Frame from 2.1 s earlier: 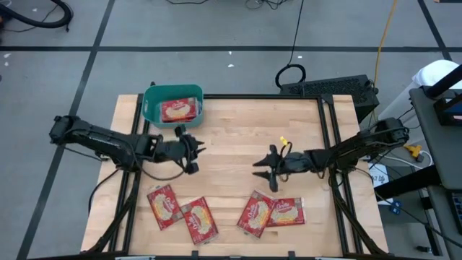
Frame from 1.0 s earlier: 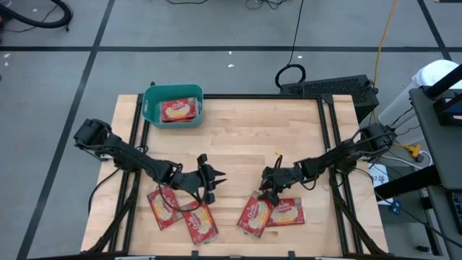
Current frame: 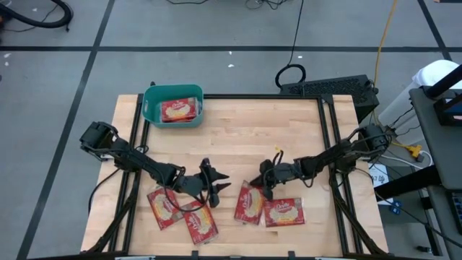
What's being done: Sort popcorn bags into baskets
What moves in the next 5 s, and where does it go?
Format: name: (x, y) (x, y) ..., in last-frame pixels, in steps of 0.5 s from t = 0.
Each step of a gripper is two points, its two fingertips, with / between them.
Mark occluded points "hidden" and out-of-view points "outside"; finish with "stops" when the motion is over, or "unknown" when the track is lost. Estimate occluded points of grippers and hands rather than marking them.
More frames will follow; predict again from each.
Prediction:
red popcorn bag: (250, 203) (248, 192) (247, 189) (239, 176) (230, 161) (227, 155) (228, 157) (230, 153) (232, 148) (232, 145) (232, 143)
robot's left gripper: (229, 177)/(231, 183) (235, 180)/(240, 192) (240, 189)/(241, 193) (232, 176)/(232, 176) (223, 156)/(223, 157) (219, 153)/(219, 154) (221, 157)/(222, 160) (210, 151)/(213, 160) (214, 154)/(216, 160) (217, 143)/(219, 155) (218, 145)/(218, 147)
robot's right gripper: (250, 184)/(250, 184) (247, 173)/(247, 173) (245, 171)/(245, 171) (249, 160)/(249, 157) (246, 148)/(248, 138) (238, 151)/(240, 141) (236, 157)/(236, 156) (240, 155)/(240, 155) (242, 148)/(242, 147) stops

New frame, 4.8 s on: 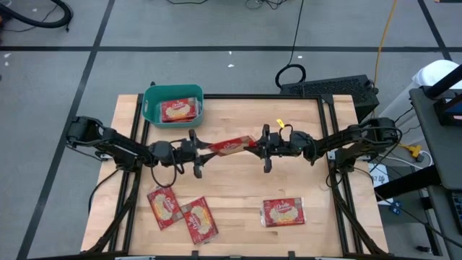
red popcorn bag: (232, 146) (230, 139) (202, 117) (184, 104) (182, 105) stops
robot's left gripper: (218, 146)/(219, 153) (216, 141)/(216, 143) (190, 120)/(191, 122) (171, 103)/(172, 104) (166, 105)/(167, 106) (166, 106)/(168, 108) (162, 95)/(169, 100) (182, 121)/(185, 125) (177, 128)/(178, 129) (171, 120)/(172, 121) (169, 116)/(171, 117)
robot's right gripper: (244, 146)/(244, 146) (244, 145)/(244, 142) (244, 142)/(245, 136) stops

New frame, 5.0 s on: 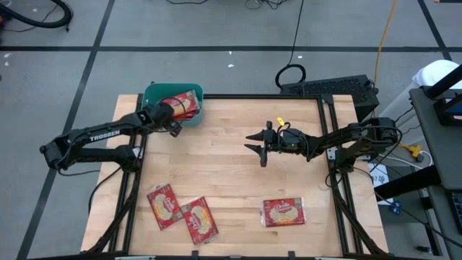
red popcorn bag: (283, 212) (283, 212) (283, 212) (283, 212) (283, 212) (283, 212) (289, 222) (291, 225) (286, 225) (280, 225) (267, 210)
robot's left gripper: (169, 116)/(171, 117) (159, 109)/(161, 110) (173, 110)/(174, 111) (175, 105)/(176, 106) (192, 125)/(193, 126) (213, 154)/(214, 156) (217, 168)/(217, 170) (217, 167)/(217, 169) (217, 164)/(218, 165) (217, 164)/(218, 165) (221, 162)/(222, 166)
robot's right gripper: (244, 144)/(246, 138) (244, 144)/(246, 138) (244, 144)/(246, 138) (244, 144)/(246, 138) (247, 166)/(247, 160) (265, 199)/(265, 192) (284, 215)/(284, 208) (311, 219)/(314, 212) (309, 225)/(313, 218) (300, 219)/(300, 219) (276, 192)/(276, 192)

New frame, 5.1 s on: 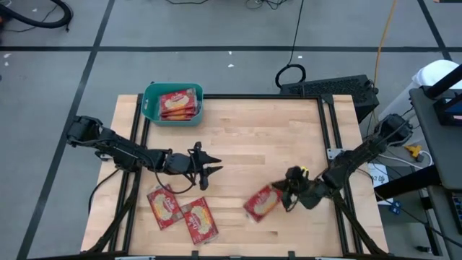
red popcorn bag: (263, 202) (248, 161) (245, 150) (245, 151) (244, 153) (234, 152) (231, 155) stops
robot's left gripper: (222, 161)/(223, 167) (223, 154)/(227, 166) (227, 149)/(231, 158) (229, 148)/(232, 157) (231, 154)/(231, 155) (220, 150)/(220, 151) (218, 153)/(218, 155) (214, 154)/(215, 158) (208, 148)/(212, 157) (211, 150)/(214, 159) (222, 153)/(223, 158)
robot's right gripper: (273, 184)/(273, 184) (261, 153)/(261, 153) (257, 145)/(257, 145) (257, 145)/(257, 145) (257, 147)/(257, 147) (255, 153)/(259, 145) (242, 157)/(245, 149) (242, 156)/(242, 155) stops

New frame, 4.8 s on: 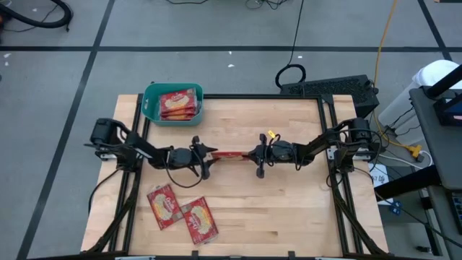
red popcorn bag: (230, 156) (230, 154) (218, 147) (189, 110) (183, 101) (178, 92) (177, 91) (173, 95) (171, 102) (175, 101) (176, 100)
robot's left gripper: (218, 150)/(220, 159) (222, 153)/(223, 154) (210, 145)/(210, 147) (183, 109)/(184, 110) (172, 93)/(173, 94) (170, 92)/(172, 93) (165, 89)/(168, 91) (161, 80)/(167, 83) (172, 93)/(178, 96) (181, 98)/(185, 100) (189, 96)/(193, 98)
robot's right gripper: (242, 155)/(242, 155) (242, 154)/(242, 153) (247, 151)/(248, 146) (248, 148)/(250, 143) stops

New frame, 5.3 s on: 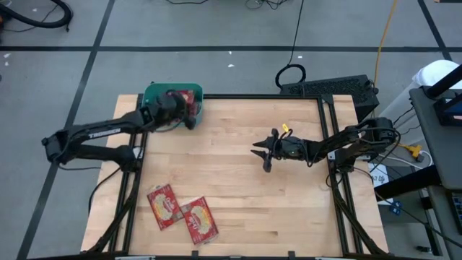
red popcorn bag: (199, 220) (199, 220) (199, 220) (200, 218) (205, 210) (214, 194) (224, 178) (232, 164) (237, 152) (241, 140) (243, 136)
robot's left gripper: (191, 104)/(194, 106) (200, 160)/(201, 164) (203, 189)/(202, 201) (202, 194)/(201, 204) (212, 189)/(212, 189) (227, 166)/(227, 166) (232, 155)/(232, 155) (233, 153)/(233, 153) (229, 139)/(230, 144) (211, 122)/(217, 132) (219, 134)/(222, 143)
robot's right gripper: (251, 150)/(252, 145) (250, 162)/(251, 157) (251, 173)/(252, 168) (255, 182)/(255, 176) (253, 174)/(254, 169) (238, 169)/(240, 163) (237, 162)/(240, 152) (231, 163)/(232, 158) (231, 156)/(231, 155) (245, 139)/(245, 138) (252, 131)/(253, 130)

